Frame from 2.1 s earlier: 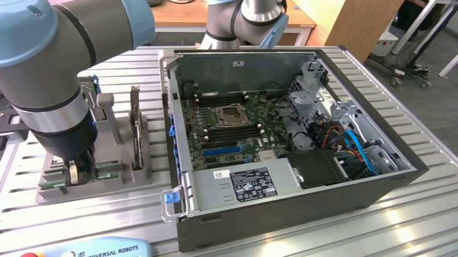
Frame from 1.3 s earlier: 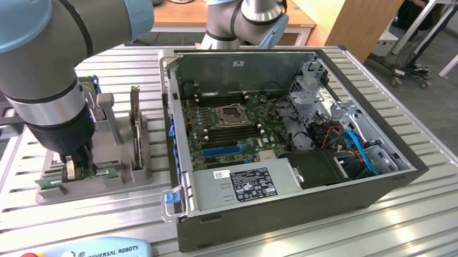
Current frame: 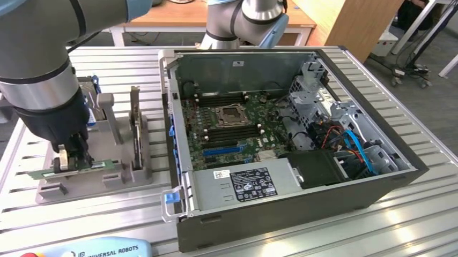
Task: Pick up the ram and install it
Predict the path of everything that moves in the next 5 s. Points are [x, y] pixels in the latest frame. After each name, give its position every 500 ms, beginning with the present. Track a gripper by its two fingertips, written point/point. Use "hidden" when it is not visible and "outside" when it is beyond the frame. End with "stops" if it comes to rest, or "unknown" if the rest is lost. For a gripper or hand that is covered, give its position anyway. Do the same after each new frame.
green RAM stick: [72, 170] [69, 167] [67, 163] [65, 161] [63, 158] [61, 157] [60, 155] [59, 153] [58, 152] [57, 150] [55, 148]
gripper: [85, 165]/[85, 166] [84, 162]/[84, 163] [82, 159]/[82, 160] [80, 156]/[80, 157] [79, 153]/[79, 154] [78, 152]/[78, 153] [77, 150]/[77, 151] [76, 148]/[76, 149] [75, 147]/[75, 148] [74, 145]/[74, 146] [73, 143]/[73, 144]

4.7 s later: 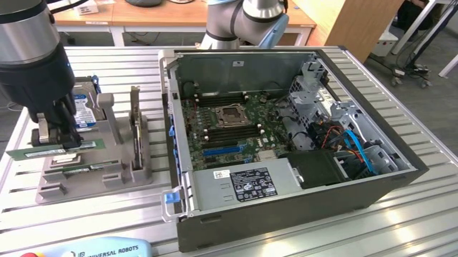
green RAM stick: [56, 149] [54, 147] [52, 144] [50, 142] [49, 140] [47, 138] [45, 135] [43, 131] [40, 128] [38, 123] [35, 119]
gripper: [73, 144]/[73, 145] [72, 142]/[72, 143] [71, 139]/[70, 140] [69, 136]/[69, 137] [68, 134]/[68, 135] [67, 132]/[67, 133] [65, 129]/[65, 130] [63, 125]/[63, 126] [60, 121]/[60, 122] [58, 117]/[58, 118] [56, 112]/[55, 113]

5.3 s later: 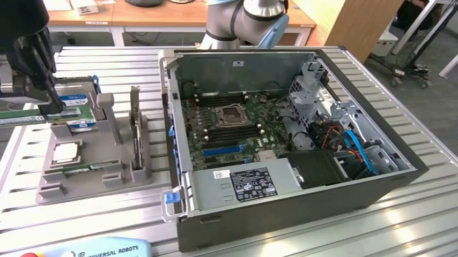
green RAM stick: [33, 116] [31, 113] [32, 112] [33, 111] [47, 110] [61, 109] [75, 108] [90, 107] [105, 107] [120, 105] [135, 104]
gripper: [54, 110]/[54, 110] [52, 105]/[51, 106] [51, 104]/[51, 105] [53, 104]/[52, 105] [64, 103]/[64, 104] [78, 103]/[78, 103] [92, 102]/[92, 103] [109, 101]/[109, 101] [125, 100]/[125, 100] [139, 99]/[139, 99] [153, 98]/[153, 99]

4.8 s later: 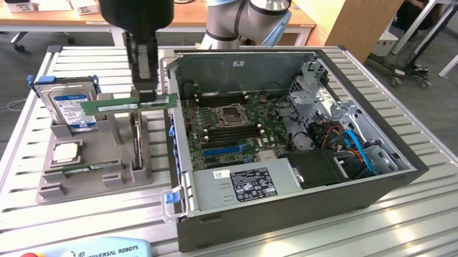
green RAM stick: [130, 104] [142, 104] [154, 103] [168, 102] [180, 101] [192, 100] [202, 99] [212, 99] [222, 98] [231, 98] [239, 97]
gripper: [147, 98]/[147, 99] [160, 97]/[160, 98] [172, 97]/[172, 97] [185, 96]/[185, 96] [197, 95]/[197, 96] [208, 94]/[208, 95] [218, 94]/[218, 94] [229, 93]/[229, 94] [239, 92]/[239, 93] [247, 92]/[248, 92] [255, 91]/[256, 92]

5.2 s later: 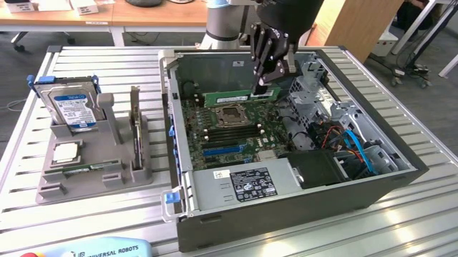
green RAM stick: [242, 97] [243, 97] [247, 97] [254, 96] [257, 96] [257, 94] [255, 90] [252, 85] [249, 79] [244, 72] [243, 73]
gripper: [257, 91]/[257, 92] [257, 91]/[257, 92] [262, 91]/[262, 91] [268, 90]/[269, 91] [273, 90]/[273, 91] [272, 89]/[273, 90] [269, 84]/[270, 85] [266, 79]/[266, 80] [263, 75]/[263, 75] [260, 69]/[260, 70] [256, 66]/[257, 67]

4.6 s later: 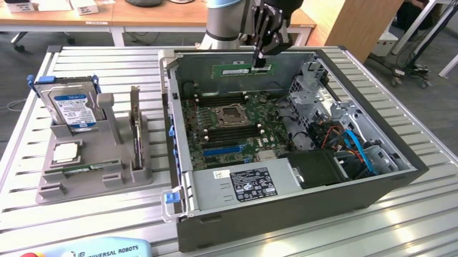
green RAM stick: [243, 71] [243, 74] [242, 77] [241, 80] [240, 82] [240, 84] stops
gripper: [258, 66]/[258, 67] [256, 67]/[257, 68] [255, 71]/[256, 71] [254, 74]/[255, 75] [254, 77]/[254, 78] [253, 80]/[253, 80] stops

